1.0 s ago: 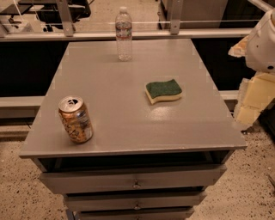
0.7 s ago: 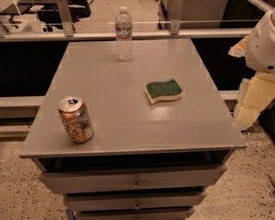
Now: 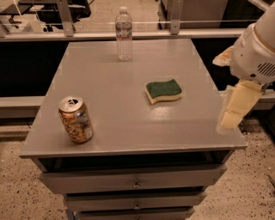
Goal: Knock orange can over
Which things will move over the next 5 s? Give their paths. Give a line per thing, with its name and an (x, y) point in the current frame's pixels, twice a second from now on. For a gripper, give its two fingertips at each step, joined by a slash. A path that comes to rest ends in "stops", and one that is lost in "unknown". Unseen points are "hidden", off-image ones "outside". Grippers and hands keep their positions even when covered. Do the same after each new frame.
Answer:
orange can: (76, 120) (76, 120) (76, 120) (76, 120) (76, 120) (76, 120) (76, 120) (75, 119) (72, 115) (79, 100) (85, 85)
robot gripper: (223, 130)/(214, 62) (183, 133)/(183, 69) (151, 129)/(159, 68) (129, 127)/(143, 67) (126, 127)/(140, 67) (104, 137)/(119, 78) (83, 146)/(101, 88) (69, 145)/(89, 90) (59, 138)/(82, 86) (60, 121)/(84, 74) (60, 103)/(86, 62)

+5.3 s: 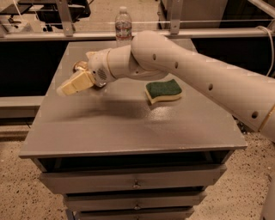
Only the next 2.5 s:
orange can: (89, 75) (103, 64) (105, 62) (102, 64) (107, 60) (105, 63)
robot gripper: (61, 92)/(88, 55) (72, 92)/(98, 54) (87, 90)/(111, 49) (107, 86)/(125, 42) (132, 85)/(143, 38) (157, 82)/(169, 32)

